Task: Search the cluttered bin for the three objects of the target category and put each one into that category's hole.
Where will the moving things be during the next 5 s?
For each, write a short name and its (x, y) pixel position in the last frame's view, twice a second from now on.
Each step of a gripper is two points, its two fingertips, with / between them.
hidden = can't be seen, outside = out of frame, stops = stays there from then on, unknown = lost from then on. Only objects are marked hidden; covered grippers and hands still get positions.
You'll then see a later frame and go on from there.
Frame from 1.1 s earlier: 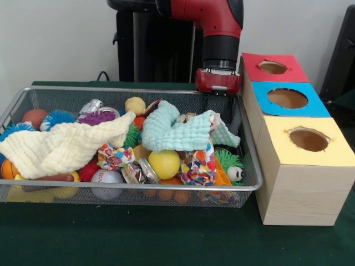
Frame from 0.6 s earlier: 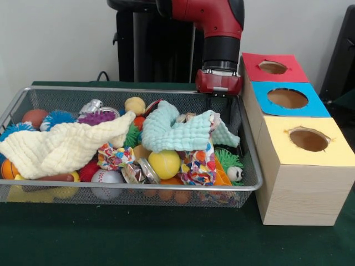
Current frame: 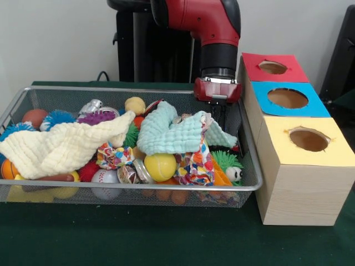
gripper: (215, 130)/(215, 130) (215, 129)/(215, 129) (205, 109)/(205, 109) (207, 86)/(207, 86) (219, 77)/(219, 77) (224, 86)/(224, 86) (237, 91)/(219, 91) (237, 94)/(219, 95) (233, 94)/(215, 95) (224, 97)/(207, 98) (216, 104)/(200, 104)

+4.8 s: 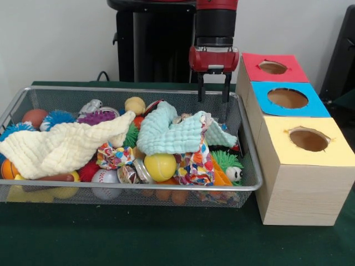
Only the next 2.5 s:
mint green cloth: (178, 132) (178, 132) (177, 132) (173, 134) (171, 135) (168, 150)
yellow tennis ball: (160, 166) (160, 166) (160, 166) (157, 166) (155, 167) (154, 170)
large crumpled polka-dot paper: (196, 161) (196, 161) (196, 161) (193, 161) (191, 161) (185, 171)
crumpled silver foil wrapper: (128, 175) (128, 175) (127, 175) (125, 175) (122, 174) (120, 174)
gripper: (219, 101)/(202, 101) (209, 108)/(193, 108) (204, 111)/(189, 111) (194, 118)/(178, 119) (189, 132)/(171, 133) (190, 153)/(170, 154)

